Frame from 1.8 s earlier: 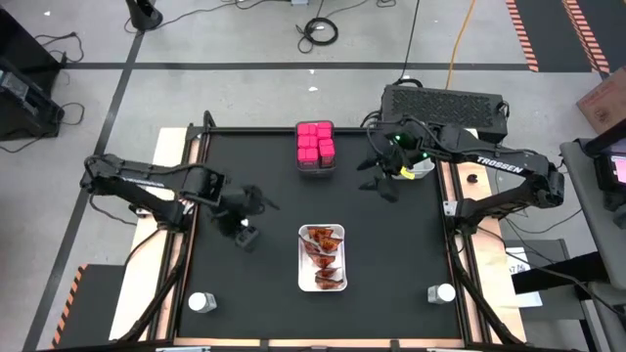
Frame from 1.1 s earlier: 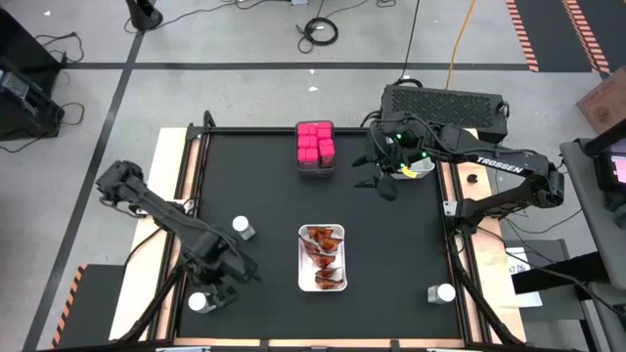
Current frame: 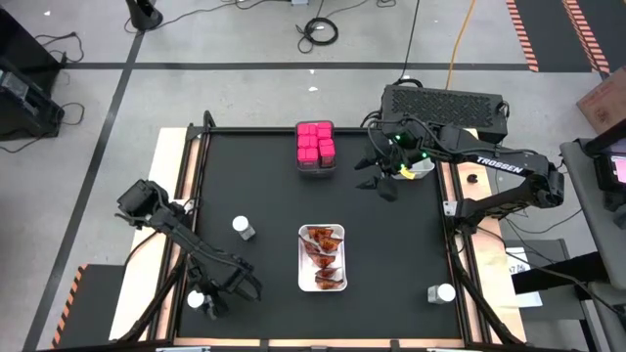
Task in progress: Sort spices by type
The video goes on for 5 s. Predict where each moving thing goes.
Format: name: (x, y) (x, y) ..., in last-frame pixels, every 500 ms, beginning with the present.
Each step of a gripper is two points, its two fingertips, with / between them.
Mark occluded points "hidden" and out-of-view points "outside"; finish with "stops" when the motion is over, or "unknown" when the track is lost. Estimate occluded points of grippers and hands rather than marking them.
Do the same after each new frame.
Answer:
white-capped spice bottle: (202, 302) (203, 302) (218, 288) (291, 216) (323, 177) (325, 175) (312, 190) (305, 196) stops
left gripper: (213, 318)/(201, 294) (213, 316)/(202, 295) (224, 300)/(217, 281) (285, 224)/(286, 207) (316, 185)/(319, 168) (319, 183)/(323, 167) (309, 198)/(312, 182) (305, 205)/(304, 189) (306, 203)/(302, 188) (309, 195)/(297, 183) (297, 166)/(292, 155)
right gripper: (355, 187)/(354, 168) (357, 187)/(356, 168) (360, 187)/(359, 168) (373, 187)/(371, 167) (381, 181)/(381, 161) (384, 173)/(386, 153) (382, 166)/(385, 146) (378, 165)/(382, 145) (378, 165)/(381, 145) (378, 165)/(381, 146) (353, 176)/(350, 158)

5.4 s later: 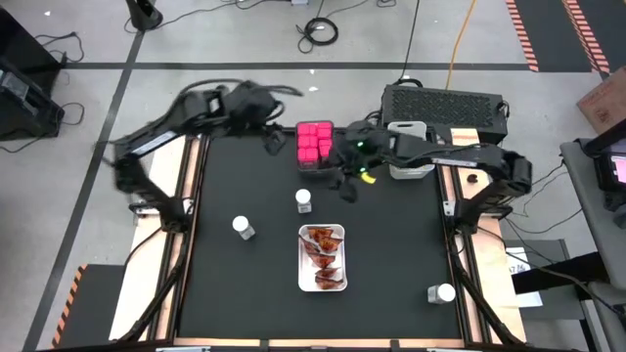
white-capped spice bottle: (304, 200) (304, 200) (304, 200) (304, 201) (305, 202) (328, 166) (374, 123) (396, 116) (398, 127) (400, 138) (400, 138)
left gripper: (285, 140)/(288, 129) (262, 156)/(274, 143) (273, 148)/(266, 136) (273, 147)/(266, 136) (273, 147)/(266, 136) (276, 147)/(268, 137) (277, 146)/(270, 136) (276, 144)/(269, 134) (276, 143)/(268, 134) (275, 142)/(267, 133) (274, 150)/(267, 141)
right gripper: (328, 188)/(319, 170) (310, 208)/(298, 192) (314, 208)/(296, 196) (315, 209)/(296, 199) (313, 206)/(297, 199) (334, 169)/(320, 162) (377, 129)/(365, 120) (397, 123)/(386, 114) (400, 131)/(387, 124) (402, 140)/(387, 134) (399, 142)/(383, 138)

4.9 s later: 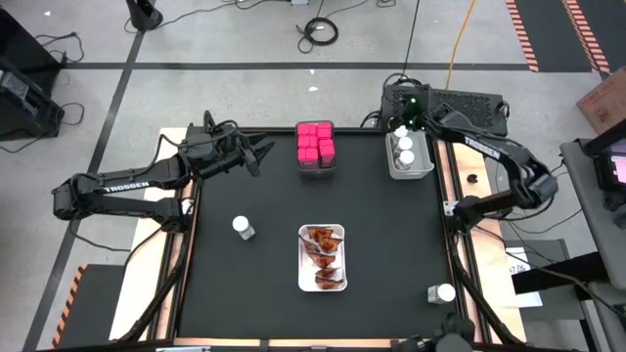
white-capped spice bottle: (441, 293) (441, 293) (441, 293) (441, 293) (441, 293) (441, 293) (441, 293) (440, 294) hidden hidden (419, 232)
left gripper: (275, 142)/(267, 133) (273, 172)/(266, 163) (276, 172)/(270, 162) (284, 161)/(277, 150) (288, 166)/(282, 153) (289, 166)/(284, 154) (291, 163)/(285, 151) stops
right gripper: (403, 129)/(384, 127) (387, 178)/(379, 167) (409, 220)/(401, 206) (444, 259)/(428, 247) (453, 299)/(439, 285) (447, 306)/(436, 284) (444, 306)/(436, 283) (440, 306)/(434, 284) (436, 304)/(432, 286) (435, 288)/(429, 271) (424, 237)/(414, 224)

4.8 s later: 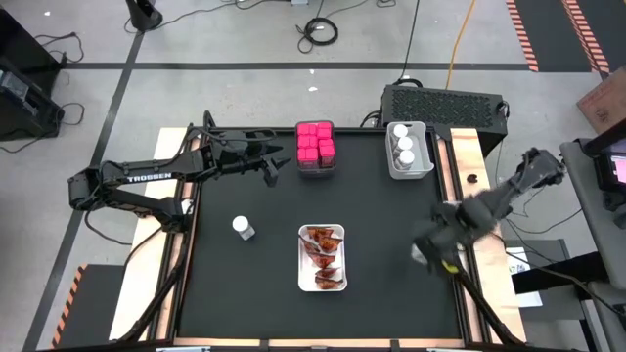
white-capped spice bottle: (423, 252) (412, 191) (403, 130) (414, 124) (417, 124) (414, 129) (415, 131) (417, 131) (417, 135) stops
right gripper: (428, 259)/(419, 244) (416, 194)/(405, 184) (411, 133)/(397, 125) (420, 126)/(407, 119) (422, 126)/(409, 119) (419, 130)/(406, 123) (420, 132)/(406, 125) (422, 131)/(408, 125) (422, 135)/(408, 129) (422, 139)/(405, 133) (424, 132)/(403, 128)

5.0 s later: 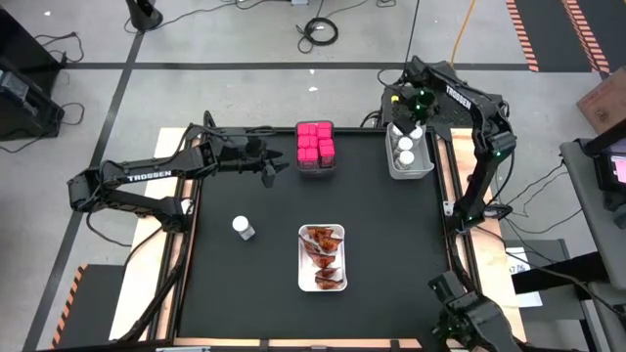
white-capped spice bottle: (244, 228) (244, 228) (244, 228) (244, 228) (244, 228) (244, 228) (244, 228) (246, 227) (247, 227) (252, 217) (278, 178)
left gripper: (290, 163)/(284, 154) (285, 179)/(280, 169) (255, 206)/(250, 195) (230, 224)/(235, 208) (233, 228)/(238, 213) (237, 233)/(242, 218) stops
right gripper: (424, 132)/(403, 128) (418, 112)/(396, 111) (348, 158)/(335, 146) (280, 189)/(274, 168) (269, 209)/(257, 189) (258, 230)/(241, 210) (253, 233)/(238, 216) (252, 233)/(240, 218) (251, 233)/(241, 219) (255, 223)/(246, 209) (278, 184)/(271, 170)

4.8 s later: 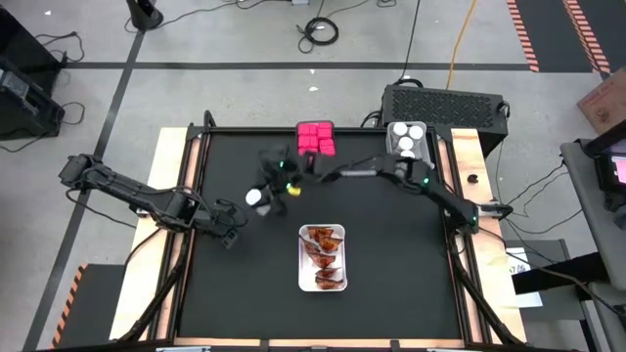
white-capped spice bottle: (258, 201) (307, 144) (379, 123) (419, 132) (422, 140) (417, 141) (416, 144) (416, 148) stops
left gripper: (240, 235)/(246, 218) (244, 233)/(248, 222) (246, 228)/(250, 218) (250, 216)/(254, 208) (252, 213)/(255, 206) (252, 213)/(255, 206) (255, 212)/(258, 206) (259, 210)/(261, 205) (265, 203)/(265, 198) (274, 173)/(270, 165) (263, 154)/(261, 143)
right gripper: (261, 207)/(252, 194) (304, 149)/(299, 134) (375, 129)/(371, 117) (408, 144)/(407, 132) (409, 150)/(409, 138) (403, 151)/(404, 139) (401, 150)/(402, 137) (401, 149)/(402, 134) (398, 147)/(398, 129) (383, 146)/(381, 126) (350, 172)/(354, 162)

